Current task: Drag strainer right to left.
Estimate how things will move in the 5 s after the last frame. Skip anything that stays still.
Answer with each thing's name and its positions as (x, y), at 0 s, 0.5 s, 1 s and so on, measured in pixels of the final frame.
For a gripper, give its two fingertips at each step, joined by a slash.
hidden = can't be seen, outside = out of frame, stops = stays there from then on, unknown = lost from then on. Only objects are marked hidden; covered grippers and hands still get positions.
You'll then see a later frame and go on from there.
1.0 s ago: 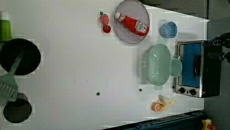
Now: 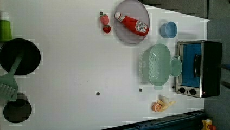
green strainer: (156, 65) (156, 65) (156, 65) (155, 67) (151, 68) (142, 69) (131, 72) (122, 70) (113, 70) (101, 70) (91, 71)
black robot gripper: (217, 65)/(221, 83) (160, 66)/(165, 81) (149, 66)/(152, 81) (148, 63)/(149, 78) (143, 62)/(144, 77) (134, 64)/(135, 80) (122, 66)/(123, 82) (112, 64)/(112, 81) (102, 62)/(102, 80) (87, 63)/(87, 81) (76, 66)/(77, 84)

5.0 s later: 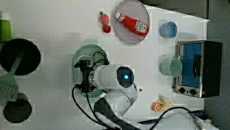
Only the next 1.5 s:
black robot gripper: (75, 66)/(76, 85) (82, 65)/(84, 85) (128, 56)/(133, 77) (174, 44)/(179, 66)

